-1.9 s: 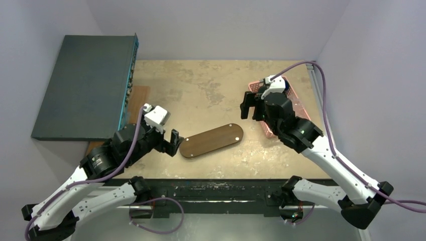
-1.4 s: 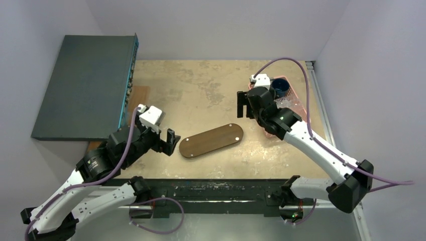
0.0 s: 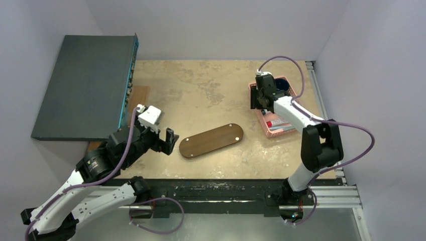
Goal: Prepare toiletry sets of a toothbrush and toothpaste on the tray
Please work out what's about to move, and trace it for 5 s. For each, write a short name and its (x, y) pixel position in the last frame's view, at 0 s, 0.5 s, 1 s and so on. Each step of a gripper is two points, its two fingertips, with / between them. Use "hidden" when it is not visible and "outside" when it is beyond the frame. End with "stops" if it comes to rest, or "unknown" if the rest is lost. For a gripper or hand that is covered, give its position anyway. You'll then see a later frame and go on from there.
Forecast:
pink plastic basket: (278, 107) (277, 107) (277, 107) (274, 106) (259, 100) (244, 98) (231, 98) (223, 99) stops
dark green mug: hidden hidden hidden hidden hidden (220, 91) (215, 95) (210, 99) stops
dark blue mug: (280, 88) (280, 88) (281, 88) (278, 87) (256, 81) (235, 81) (217, 83) (207, 86) stops
robot's right gripper: (254, 105)/(262, 105) (255, 108)/(258, 107) (256, 106)/(256, 106) (253, 105)/(253, 105) (241, 104)/(241, 104) (229, 108)/(229, 108) (223, 110)/(223, 110) (216, 115)/(216, 114) (214, 117)/(214, 113) (215, 116)/(216, 109) (222, 113)/(226, 107)

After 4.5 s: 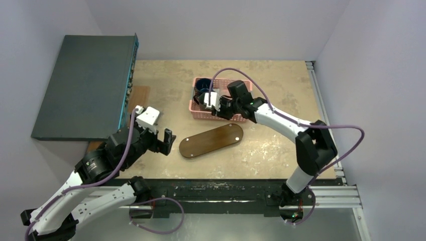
robot's right gripper: (216, 115)/(217, 109) (223, 113)/(226, 107) (232, 122)/(238, 119) (237, 130)/(244, 129) (237, 131)/(244, 130) (238, 134)/(245, 133) (237, 137)/(243, 136) (237, 143)/(243, 142) (237, 143)/(242, 142) (233, 142)/(239, 141) (233, 143)/(238, 142)

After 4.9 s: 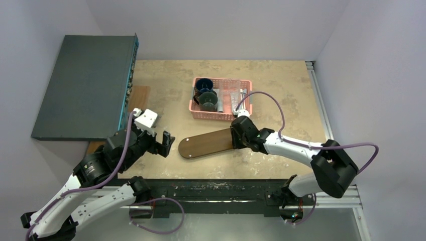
oval wooden tray: (211, 143) (211, 144) (210, 146) (210, 151) (210, 154) stops
robot's left gripper: (153, 126)/(174, 137) (153, 126)/(174, 137) (153, 126)/(174, 137) (153, 126)/(174, 137) (153, 126)/(175, 137) (154, 126)/(175, 137) (154, 125)/(175, 137) (154, 125)/(176, 137) (155, 125)/(176, 137) (155, 125)/(176, 137) (163, 128)/(183, 140)
robot's right gripper: (233, 143)/(238, 142) (233, 146)/(238, 145) (232, 153)/(237, 152) (237, 165)/(243, 163) (231, 156)/(239, 154) (227, 138)/(228, 138) (224, 132)/(224, 132) (220, 134)/(220, 134) (223, 139)/(223, 139) (227, 141)/(227, 141) (230, 135)/(234, 134)

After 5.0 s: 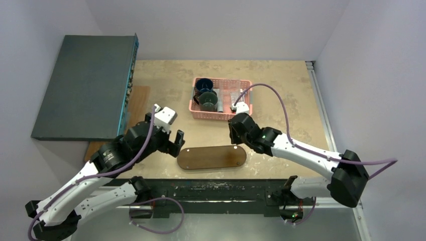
robot's left gripper: (164, 129)/(184, 141) (168, 143)/(189, 147) (173, 156)/(192, 157) (176, 158)/(193, 158) (179, 158)/(194, 158) (184, 156)/(198, 157) (179, 154)/(196, 155) (173, 137)/(192, 140) (159, 132)/(179, 140) (159, 138)/(177, 149) (156, 138)/(174, 149)
robot's right gripper: (230, 135)/(235, 134) (236, 143)/(242, 142) (238, 145)/(244, 144) (240, 148)/(246, 147) (239, 151)/(245, 150) (239, 151)/(245, 150) (235, 141)/(242, 140) (232, 119)/(241, 118) (218, 111)/(228, 109) (207, 102)/(217, 101) (212, 100)/(221, 100)

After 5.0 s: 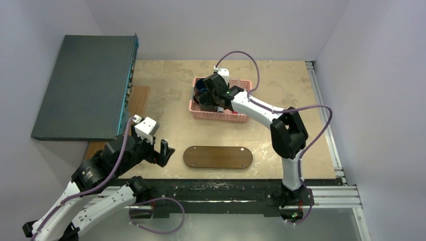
dark green mug: (208, 101) (208, 101) (208, 102) (207, 101) (207, 96) (206, 92) (204, 108) (206, 136) (199, 144) (195, 148) (193, 151)
robot's left gripper: (156, 138)/(174, 149) (155, 138)/(174, 149) (155, 137)/(173, 148) (155, 137)/(173, 148) (154, 137)/(173, 148) (153, 137)/(172, 147) (152, 136)/(171, 146) (149, 135)/(169, 144) stops
robot's right gripper: (212, 100)/(221, 101) (212, 102)/(220, 102) (218, 103)/(218, 103) (217, 102)/(218, 102) (215, 94)/(215, 94) (218, 89)/(219, 89) (215, 103)/(215, 103) (215, 130)/(215, 130) (207, 139)/(207, 139) (206, 144)/(206, 144) (202, 144)/(202, 144)

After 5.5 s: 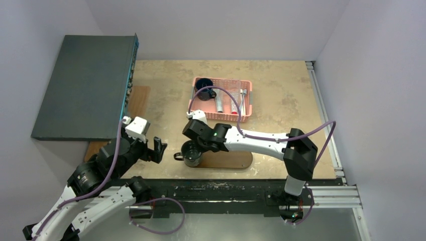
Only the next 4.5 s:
robot's right gripper: (201, 146)/(201, 146) (201, 145)/(201, 145) (197, 145)/(202, 143) (193, 138)/(199, 135) (199, 110)/(205, 108) (197, 94)/(204, 91) (195, 85)/(202, 82) (196, 89)/(202, 86) (196, 92)/(201, 89) (199, 92)/(200, 92)

